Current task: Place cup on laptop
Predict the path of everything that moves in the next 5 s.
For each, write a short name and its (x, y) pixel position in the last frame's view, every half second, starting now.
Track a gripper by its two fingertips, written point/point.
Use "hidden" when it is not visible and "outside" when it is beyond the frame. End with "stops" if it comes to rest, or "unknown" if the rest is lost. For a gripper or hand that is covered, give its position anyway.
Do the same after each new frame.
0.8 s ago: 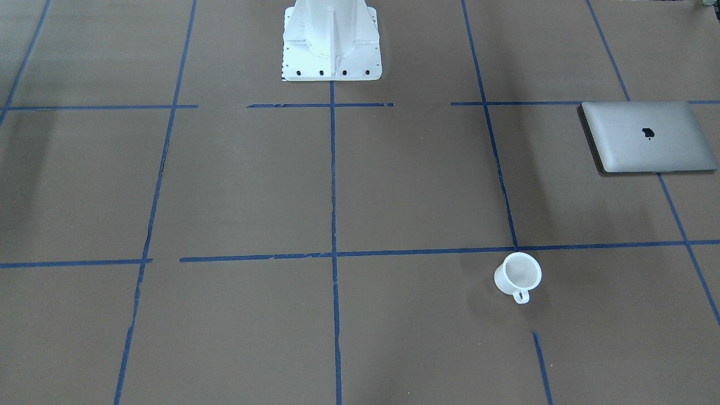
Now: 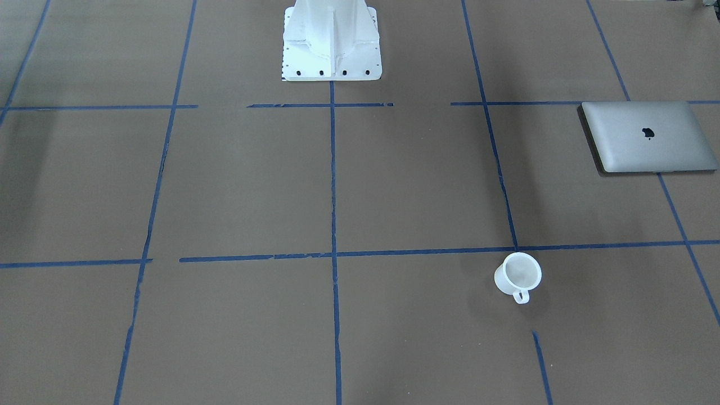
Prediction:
white cup with handle: (518, 276) (518, 276) (518, 276) (518, 276) (518, 276) (516, 276) (532, 264) (559, 245) (594, 220) (661, 160) (695, 122)
black robot gripper: outside outside outside (578, 269)/(593, 269) (531, 291)/(546, 291) (519, 294)/(528, 294) (536, 281)/(542, 281) (564, 261)/(570, 261) (600, 236)/(607, 236) (669, 174)/(676, 174) (705, 135)/(712, 135)

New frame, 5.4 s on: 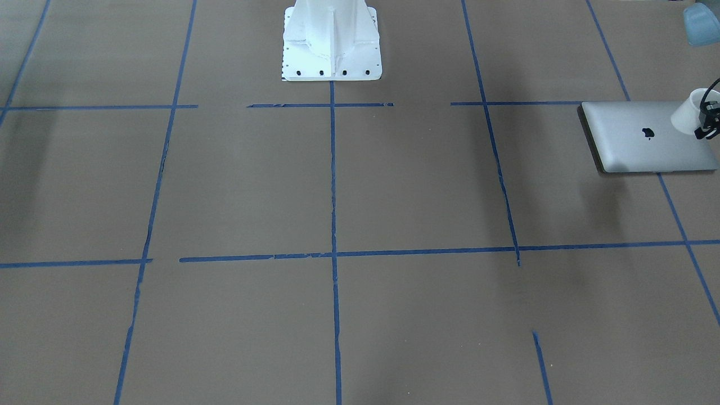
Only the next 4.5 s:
white cup with handle: (695, 113) (683, 125) (669, 125) (664, 125) stops
black robot gripper: (705, 125)/(712, 125) (692, 137)/(699, 137) (675, 137)/(682, 137) (668, 137)/(677, 137) (665, 137)/(677, 137) outside outside outside outside outside

